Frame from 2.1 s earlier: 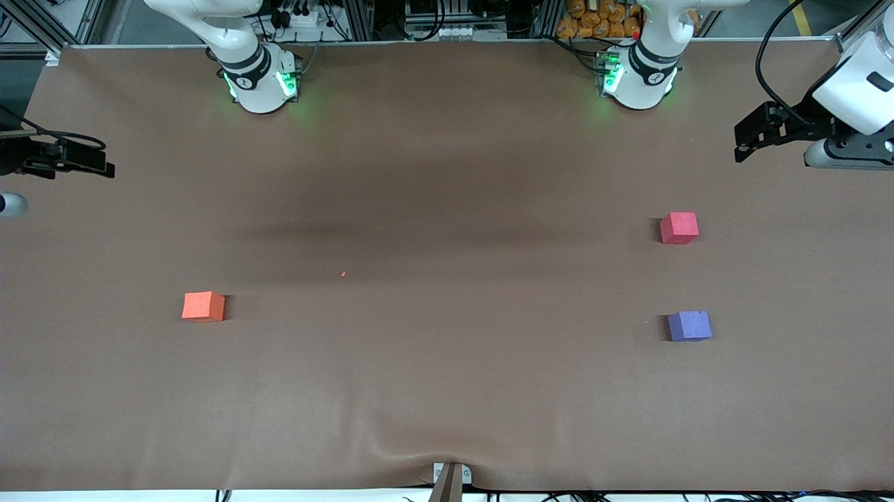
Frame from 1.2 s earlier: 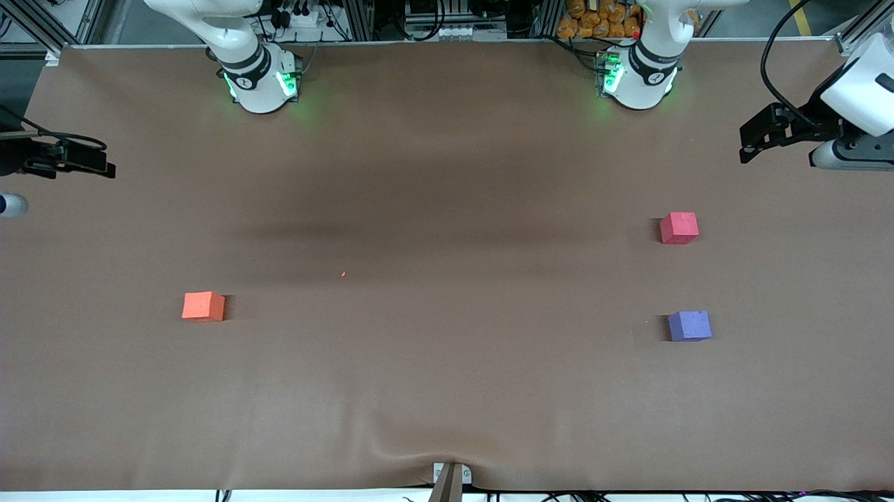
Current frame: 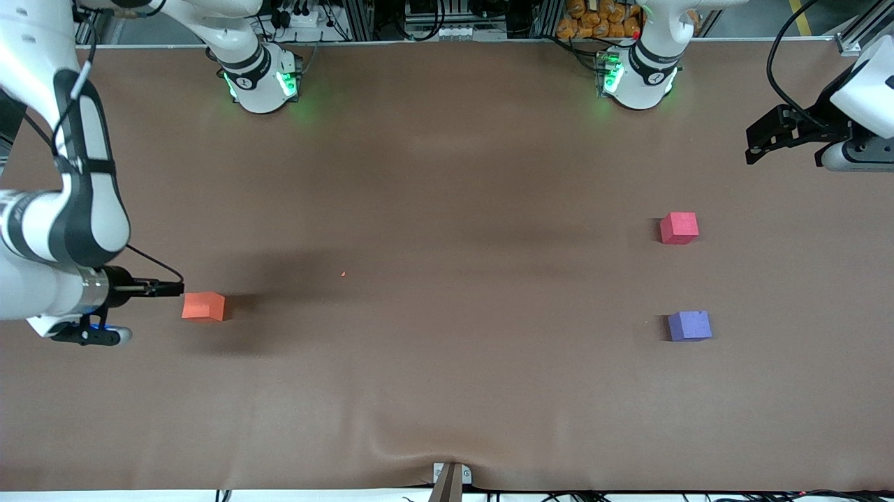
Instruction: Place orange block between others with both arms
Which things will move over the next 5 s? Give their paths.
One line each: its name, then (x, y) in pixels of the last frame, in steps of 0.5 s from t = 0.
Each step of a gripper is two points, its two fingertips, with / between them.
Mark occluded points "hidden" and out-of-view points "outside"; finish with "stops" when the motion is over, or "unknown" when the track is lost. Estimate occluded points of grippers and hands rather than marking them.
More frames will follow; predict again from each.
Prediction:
orange block: (204, 307) (204, 307) (204, 307) (204, 307) (204, 307) (205, 312) (241, 314) (298, 315) (388, 287) (434, 259) (434, 259)
robot's left gripper: (750, 159)/(813, 161) (750, 159)/(813, 161) (752, 160)/(815, 161) (755, 160)/(818, 161) (756, 160)/(820, 161) (756, 160)/(820, 161) (756, 160)/(820, 161) (756, 160)/(820, 161) (739, 158)/(802, 161) (708, 166)/(768, 172) (701, 204)/(759, 210)
robot's right gripper: (141, 284)/(181, 287) (165, 303)/(202, 306) (181, 314)/(218, 311) (183, 313)/(219, 309) (186, 309)/(218, 305) (193, 309)/(214, 305) (216, 326)/(239, 318) (285, 313)/(308, 308) (375, 280)/(398, 276) (424, 256)/(445, 254) (423, 257)/(446, 254)

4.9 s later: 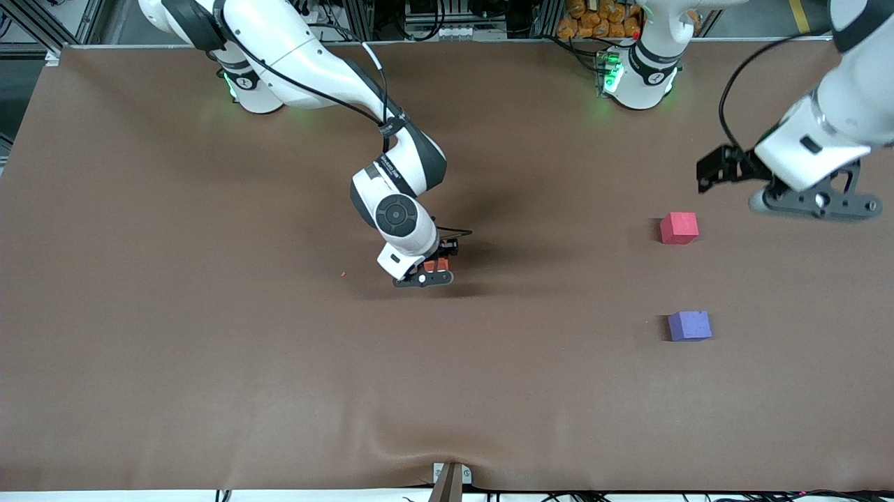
orange block: (434, 259) (434, 259) (434, 259) (434, 259) hidden hidden hidden hidden (444, 252) (490, 266) hidden
robot's left gripper: (702, 191)/(761, 197) (656, 230)/(702, 238) (601, 238)/(643, 248) (534, 260)/(576, 267) (463, 272)/(502, 271) (414, 272)/(452, 275) (411, 267)/(447, 274) (417, 262)/(452, 270) (435, 257)/(457, 262) (483, 270)/(508, 271) (581, 288)/(608, 283)
robot's right gripper: (424, 257)/(446, 254) (413, 266)/(449, 263) (390, 275)/(429, 274) (310, 249)/(355, 252) (221, 223)/(269, 229) (112, 216)/(162, 222) (51, 205)/(110, 207) (50, 215)/(107, 215) (68, 216)/(120, 216) (59, 215)/(114, 214) (60, 215)/(115, 214)

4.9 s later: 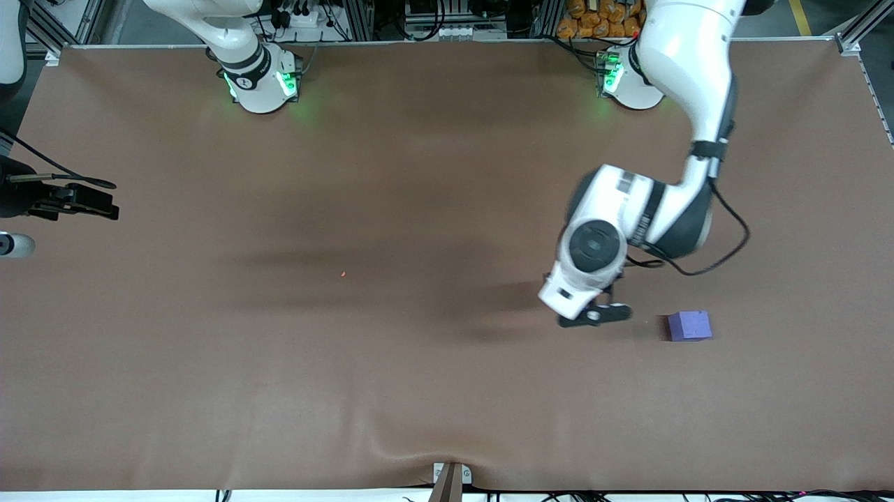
robot's left gripper: (568, 285)/(595, 281) (623, 285)/(649, 281) (656, 274)/(681, 272) (665, 273)/(690, 271) (679, 275)/(704, 274) (674, 277)/(698, 276) (668, 281)/(698, 280) (677, 290)/(717, 288) (702, 281)/(749, 279) (735, 237)/(791, 239) (774, 201)/(836, 205)

